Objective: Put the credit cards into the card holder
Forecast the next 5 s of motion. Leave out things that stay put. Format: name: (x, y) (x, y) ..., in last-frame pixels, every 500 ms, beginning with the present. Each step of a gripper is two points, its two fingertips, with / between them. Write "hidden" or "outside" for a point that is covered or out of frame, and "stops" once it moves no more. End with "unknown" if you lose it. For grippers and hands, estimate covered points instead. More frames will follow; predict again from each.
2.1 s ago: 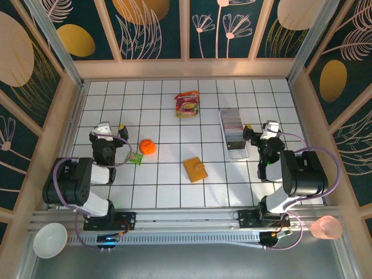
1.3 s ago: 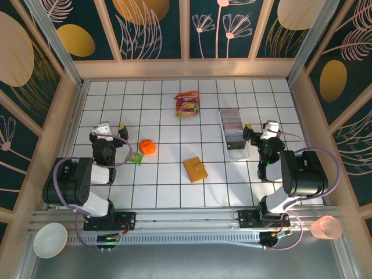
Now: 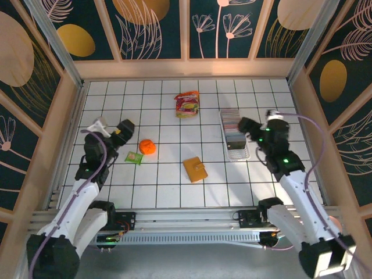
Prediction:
orange card holder: (195, 169) (195, 169) (195, 169) (196, 169) (196, 169) (196, 170) (197, 167) (191, 150) (188, 145) (188, 147) (186, 149)
robot's left gripper: (119, 131)/(130, 121) (170, 159)/(179, 156) (178, 171)/(185, 169) (182, 173)/(188, 170) (185, 174)/(191, 172) (188, 174)/(193, 171) (193, 171)/(193, 171) (188, 153)/(188, 153) (182, 149)/(182, 149) (184, 151)/(184, 151) (183, 152)/(183, 152)
robot's right gripper: (244, 120)/(258, 127) (202, 155)/(203, 155) (201, 162)/(201, 162) (202, 162)/(202, 162) (203, 163)/(203, 163) (203, 164)/(203, 164) (203, 164)/(203, 164) (202, 147)/(213, 146) (190, 142)/(205, 138) (186, 148)/(197, 146) (189, 148)/(193, 147)

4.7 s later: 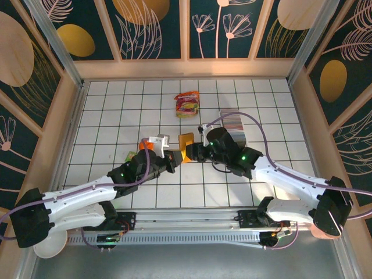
orange card holder: (187, 148) (186, 150) (184, 153) (185, 161) (185, 169) (185, 174) (184, 174) (183, 174) (185, 175) (187, 177) (187, 177)
robot's left gripper: (183, 152)/(183, 152) (182, 151)/(182, 151) (181, 158)/(181, 158) (183, 176)/(183, 176) (169, 173)/(180, 171) (170, 172)/(182, 170) (173, 172)/(180, 171) (170, 174)/(172, 174) (170, 176)/(170, 176) (172, 178)/(172, 178) (173, 177)/(173, 177)
robot's right gripper: (187, 148)/(195, 147) (194, 146)/(194, 146) (199, 151)/(199, 151) (204, 171)/(204, 171) (198, 167)/(198, 167) (192, 168)/(192, 168) (193, 167)/(193, 167) (202, 165)/(202, 165) (215, 171)/(215, 171) (212, 168)/(220, 169) (204, 161)/(210, 161)

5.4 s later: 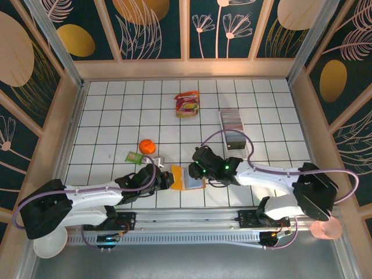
robot's right gripper: (192, 170)/(197, 169) (192, 176)/(198, 176) (182, 177)/(189, 176) (175, 176)/(181, 176) (172, 175)/(178, 175) (176, 172)/(185, 172) (191, 181)/(199, 181) (189, 183)/(197, 183) (182, 182)/(190, 183) (180, 181)/(189, 181) (178, 180)/(186, 181)

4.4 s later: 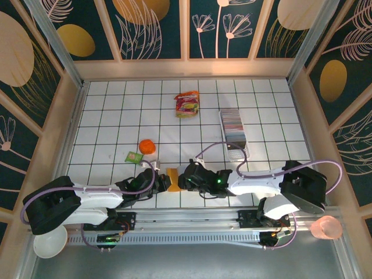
robot's left gripper: (170, 180)/(170, 180) (170, 180)/(170, 180) (162, 179)/(169, 176) (150, 173)/(153, 172) (170, 159)/(171, 159) (177, 161)/(178, 161) (171, 173)/(172, 173) (171, 176)/(172, 176) stops
robot's right gripper: (181, 181)/(189, 181) (179, 180)/(188, 181) (170, 178)/(178, 179) (171, 180)/(177, 180) (200, 136)/(211, 127) (238, 144)/(242, 126) (236, 148)/(234, 131) (234, 147)/(231, 129) (234, 147)/(231, 130) (234, 145)/(232, 132) (234, 144)/(233, 137)

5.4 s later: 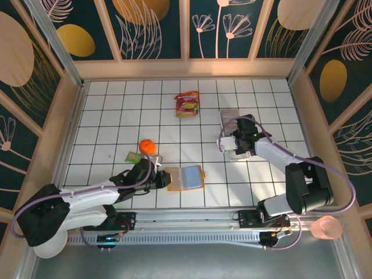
robot's right gripper: (234, 143)/(233, 139) (234, 142)/(234, 139) (235, 142)/(235, 140) (236, 142)/(235, 142) (237, 141)/(237, 141) (214, 133)/(215, 133) (194, 169)/(194, 169) (186, 175)/(186, 175) (188, 177)/(188, 177) stops

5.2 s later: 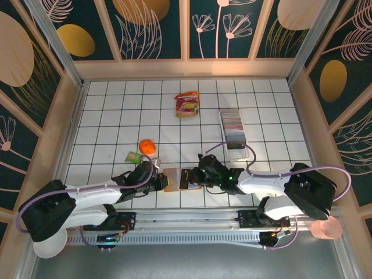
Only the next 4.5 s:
orange card holder: (183, 179) (181, 180) (181, 180) (181, 180) (181, 180) (178, 181) (175, 181) stops
black credit card: (185, 179) (183, 180) (182, 179) (182, 178) (182, 178) (180, 180) (178, 182) (176, 182) stops
robot's left gripper: (167, 181)/(167, 181) (166, 180)/(166, 180) (166, 179)/(166, 179) (166, 179)/(166, 179) (165, 180)/(165, 180) (165, 179)/(165, 179) (160, 179)/(165, 178) (153, 178)/(161, 177) (151, 179)/(153, 178) (155, 179)/(156, 179)
robot's right gripper: (188, 176)/(188, 177) (186, 177)/(186, 177) (186, 177)/(187, 177) (186, 176)/(186, 176) (186, 176)/(186, 176) (185, 178)/(185, 179) (183, 180)/(183, 180) (180, 180)/(180, 180) (178, 179)/(178, 179) (177, 178)/(177, 178)

